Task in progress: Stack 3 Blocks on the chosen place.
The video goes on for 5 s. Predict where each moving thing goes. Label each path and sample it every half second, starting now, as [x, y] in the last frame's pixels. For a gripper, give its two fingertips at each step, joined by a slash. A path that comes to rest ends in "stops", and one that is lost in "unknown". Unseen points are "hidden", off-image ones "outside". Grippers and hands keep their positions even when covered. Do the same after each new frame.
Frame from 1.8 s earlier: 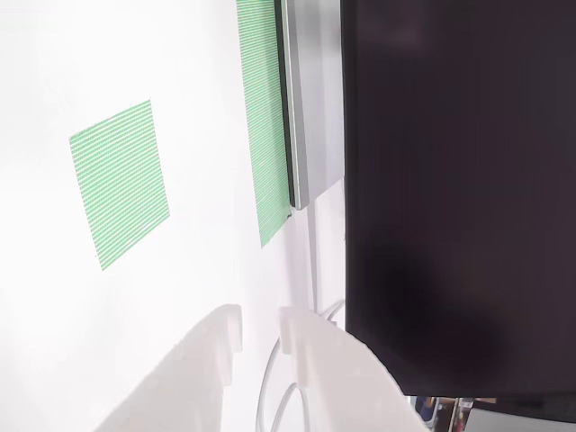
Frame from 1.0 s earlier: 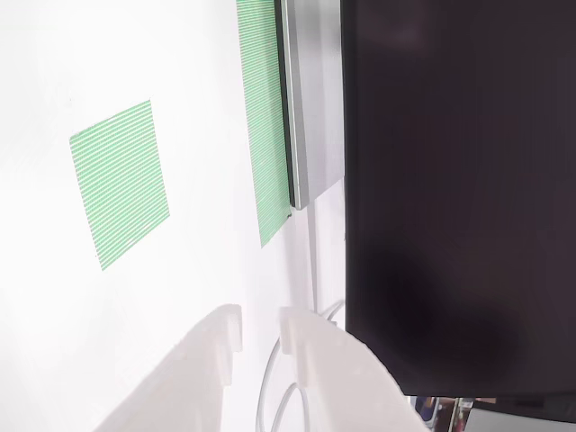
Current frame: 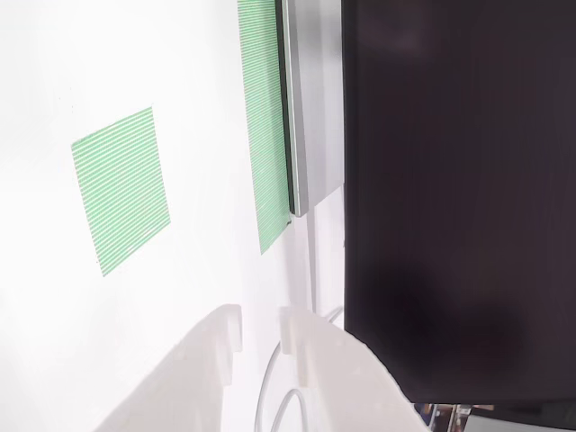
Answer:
smooth black cube: hidden hidden hidden [4, 144] [78, 104] [208, 104] [304, 185] [340, 268] [353, 303] [351, 307] [349, 310]
textured black cube with seam: hidden hidden hidden [29, 306] [111, 289] [228, 310] [286, 371] [293, 409] [232, 389] [127, 330] [22, 271]
matte black cube: hidden hidden hidden [70, 399] [146, 398] [214, 398] hidden hidden hidden hidden [7, 394]
white two-finger gripper: [237, 305]/[284, 308] [237, 305]/[284, 308] [237, 305]/[283, 307] [237, 304]/[282, 307] [237, 304]/[312, 303] [238, 303]/[416, 302] [237, 304]/[518, 307] [236, 305]/[528, 310] [234, 305]/[520, 308] [231, 304]/[499, 305] [228, 303]/[478, 301]

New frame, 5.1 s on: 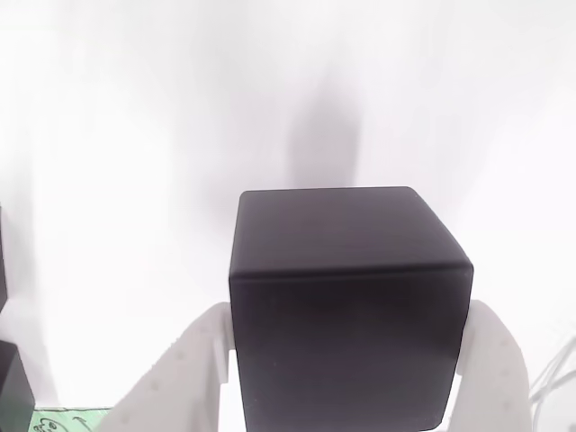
smooth black cube: [349, 311] [349, 311] [349, 311] [349, 311] [351, 311] [362, 311] [370, 311] hidden hidden hidden hidden
textured black cube with seam: [1, 259] hidden hidden hidden hidden hidden hidden hidden [60, 359] [236, 356] [360, 310]
matte black cube: [7, 394] hidden hidden hidden hidden hidden hidden hidden [68, 425] hidden [357, 412]
white two-finger gripper: [228, 303]/[474, 301] [228, 303]/[474, 301] [228, 303]/[474, 301] [228, 303]/[474, 301] [229, 303]/[480, 301] [233, 304]/[506, 305] [237, 304]/[529, 308] [237, 304]/[539, 310] [237, 304]/[548, 312] stops

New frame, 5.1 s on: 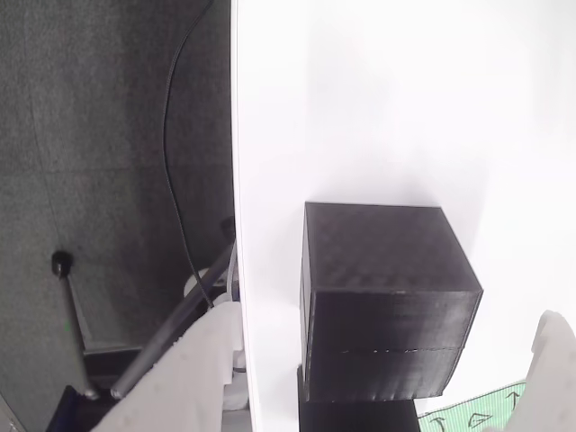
smooth black cube: hidden hidden hidden hidden hidden hidden hidden hidden [328, 189] [319, 192] [299, 121]
textured black cube with seam: [385, 301] [392, 245] [392, 301] [367, 306] [352, 309] [352, 309] [352, 309] [352, 309] [357, 303] [369, 289] [367, 192]
matte black cube: [357, 412] [345, 394] [320, 428] [289, 428] [196, 387] [13, 283] hidden hidden hidden hidden hidden
white two-finger gripper: [237, 302]/[548, 311] [237, 304]/[548, 312] [237, 304]/[548, 312] [230, 305]/[508, 306] [227, 305]/[484, 302] [227, 305]/[484, 302] [227, 305]/[484, 302] [227, 305]/[484, 302] [229, 305]/[489, 303] [234, 304]/[502, 303] [237, 304]/[505, 304]

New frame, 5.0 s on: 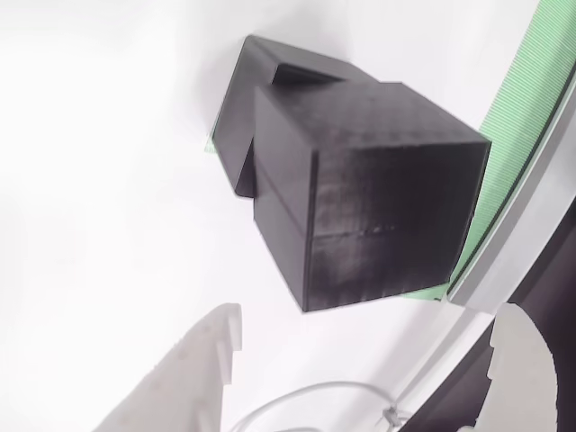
smooth black cube: [299, 121] hidden hidden hidden hidden hidden hidden hidden hidden hidden [304, 13]
textured black cube with seam: [367, 192] hidden hidden hidden hidden hidden hidden hidden [549, 18] [400, 70] [317, 95]
matte black cube: hidden [78, 328] [332, 262] [392, 244] [410, 252] [359, 276] stops
white two-finger gripper: [237, 304]/[505, 304] [236, 305]/[514, 306] [237, 306]/[514, 307] [237, 305]/[514, 306] [237, 306]/[539, 312] [231, 305]/[480, 303] stops

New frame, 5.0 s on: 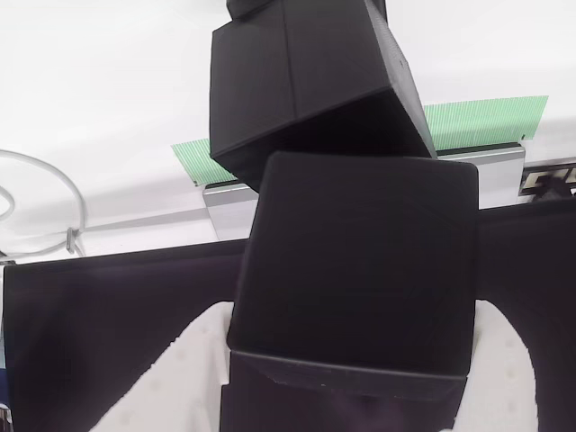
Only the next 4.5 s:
smooth black cube: [304, 13] [343, 13] [383, 11] hidden hidden hidden hidden [213, 148] [208, 146] [204, 145]
textured black cube with seam: [317, 95] [352, 95] [381, 92] [319, 65] [258, 39] [245, 48] [306, 110] [354, 160] [349, 158] [344, 156]
matte black cube: [356, 274] [357, 274] [349, 265] [303, 219] [257, 173] [280, 162] [407, 204] [508, 236] [504, 235] [499, 233]
white two-finger gripper: [229, 302]/[479, 301] [230, 302]/[479, 301] [232, 302]/[466, 301] [234, 303]/[395, 303] [236, 303]/[324, 305] [237, 304]/[281, 306] stops

